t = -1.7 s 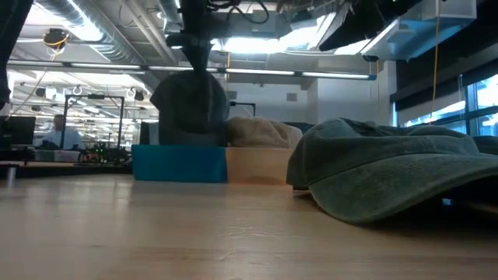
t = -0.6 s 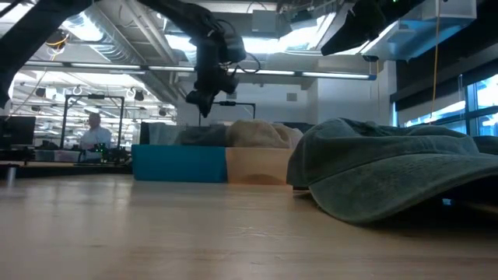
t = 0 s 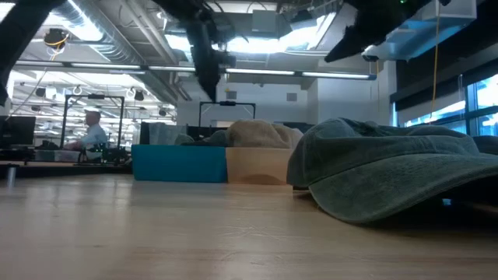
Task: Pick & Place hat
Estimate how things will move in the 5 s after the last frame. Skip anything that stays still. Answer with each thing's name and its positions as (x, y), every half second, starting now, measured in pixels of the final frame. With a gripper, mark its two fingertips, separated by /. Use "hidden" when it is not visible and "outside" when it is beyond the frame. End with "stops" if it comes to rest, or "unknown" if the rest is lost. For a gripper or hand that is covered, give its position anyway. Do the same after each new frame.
dark green baseball cap: (401, 169) (401, 169) (401, 169) (399, 170) (395, 173) (391, 176) (346, 152) (266, 115) (201, 92) (200, 124) (201, 136)
robot's left gripper: (213, 101)/(214, 103) (254, 89)/(253, 85) (325, 69)/(324, 64) (352, 103)/(355, 99) (343, 136)/(346, 135) (335, 149)/(337, 149) (322, 103)/(322, 103) (242, 21)/(242, 21) (207, 44)/(207, 44) (208, 89)/(208, 89) (210, 116)/(210, 117)
robot's right gripper: (330, 56)/(326, 61) (360, 76)/(345, 89) (362, 85)/(351, 92) (361, 84)/(351, 92) (360, 84)/(351, 91) (360, 84)/(351, 91) (361, 85)/(352, 92) (351, 91)/(346, 93) (343, 88)/(339, 88) stops

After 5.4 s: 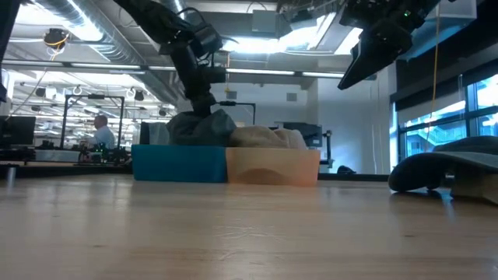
dark green baseball cap: (458, 164) (458, 164) (458, 164) (458, 164) (447, 174) (417, 168) (405, 166) stops
tan baseball cap: (492, 184) (492, 184) (492, 184) (492, 184) (489, 190) (471, 191) (465, 192) stops
robot's left gripper: (208, 115)/(209, 117) (203, 111)/(206, 118) (216, 80)/(222, 82) (249, 71)/(251, 66) (261, 48)/(259, 39) (261, 48)/(259, 39) (275, 55)/(275, 46) (279, 74)/(280, 66) stops
robot's right gripper: (342, 88)/(339, 88) (342, 88)/(339, 88) (367, 88)/(363, 96) (432, 110)/(441, 113) (452, 167)/(464, 172) (419, 133)/(410, 154) (411, 105)/(409, 120) (462, 108)/(466, 123) (475, 143)/(485, 165) (493, 135)/outside (485, 160)/outside

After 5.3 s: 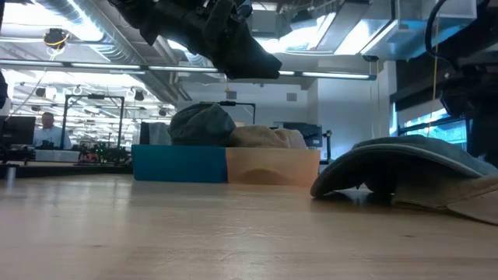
dark green baseball cap: (405, 166) (395, 163) (370, 145) (321, 133) (287, 125) (276, 123) (275, 123) (273, 124) (254, 123) (219, 67) (195, 94)
tan baseball cap: (465, 192) (461, 191) (451, 189) stops
robot's left gripper: (278, 74)/(280, 67) (278, 74)/(280, 67) (278, 75)/(280, 66) (284, 45)/(277, 24) (272, 80)/(263, 61) (269, 81)/(259, 63) (265, 82)/(259, 71) (263, 77)/(262, 75) (248, 64)/(247, 62) (220, 10)/(219, 9) (199, 47)/(199, 47)
robot's right gripper: (472, 155)/(484, 174) (457, 147)/(460, 158) (422, 105)/(421, 105) (373, 41)/(372, 41) (329, 41)/(329, 41) (324, 46)/(324, 46) (322, 47)/(322, 47) (319, 49)/(319, 49) (334, 62)/(321, 61) (350, 71)/(341, 67) (348, 74)/(342, 71)

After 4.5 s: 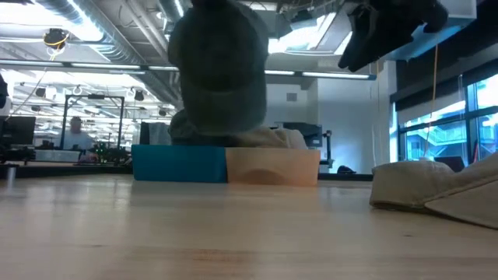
dark green baseball cap: (219, 67) (195, 94) (193, 115) (197, 128) stops
tan baseball cap: (451, 189) (451, 189) (451, 189) (451, 189) (451, 189) (451, 189) (451, 189) (447, 188) (388, 159) (323, 123) (284, 101)
robot's left gripper: (220, 10)/(219, 9) (199, 47)/(199, 47) (201, 81)/(201, 82) (197, 103)/(196, 104) (196, 102)/(197, 104) (212, 89)/(213, 89) (248, 82)/(250, 80) (255, 78)/(257, 75) (238, 42)/(239, 38) (231, 44)/(231, 40) (223, 42)/(222, 37)
robot's right gripper: (350, 71)/(341, 67) (348, 74)/(342, 71) (348, 73)/(342, 71) (348, 74)/(342, 71) (358, 75)/(349, 76) (423, 117)/(402, 123) (460, 189)/(432, 187) (454, 206)/(434, 203) (381, 142)/(377, 141) (300, 24)/(300, 23) (290, 60)/(291, 58)

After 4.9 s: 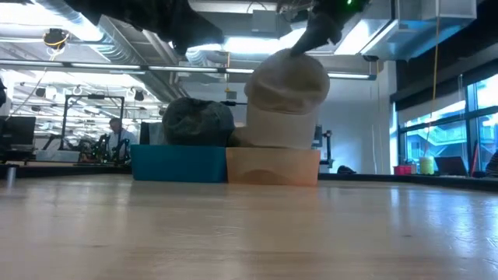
tan baseball cap: (286, 100) (277, 107) (273, 124) (270, 122) (273, 125) (271, 134) (271, 135) (269, 138) (266, 142) stops
robot's left gripper: (223, 39)/(223, 35) (222, 44)/(221, 40) (222, 44)/(221, 40) (221, 45)/(221, 41) (221, 45)/(221, 41) (221, 46)/(220, 41) (218, 52)/(218, 48) (218, 52)/(218, 48) (218, 54)/(217, 50) (218, 54)/(217, 50) (188, 30)/(184, 24)
robot's right gripper: (292, 54)/(292, 53) (283, 61)/(284, 60) (275, 81)/(276, 80) (276, 78)/(277, 76) (277, 81)/(278, 79) (267, 103)/(268, 101) (272, 111)/(274, 105) (258, 98)/(259, 94) (258, 149)/(261, 144) (255, 120)/(257, 116) (323, 69)/(318, 74)

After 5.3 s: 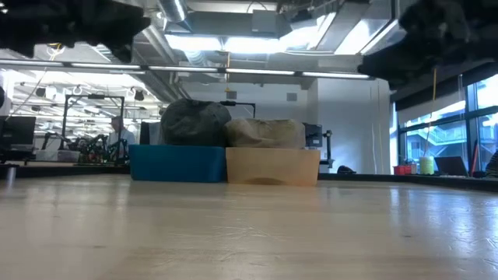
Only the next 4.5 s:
robot's left gripper: (152, 20)/(146, 13) (137, 40)/(131, 33) (141, 50)/(136, 45) (132, 49)/(127, 43) (134, 62)/(129, 56) stops
robot's right gripper: (361, 63)/(356, 69) (381, 57)/(374, 66) (383, 63)/(376, 71) (384, 69)/(379, 76) (388, 71)/(384, 77) stops

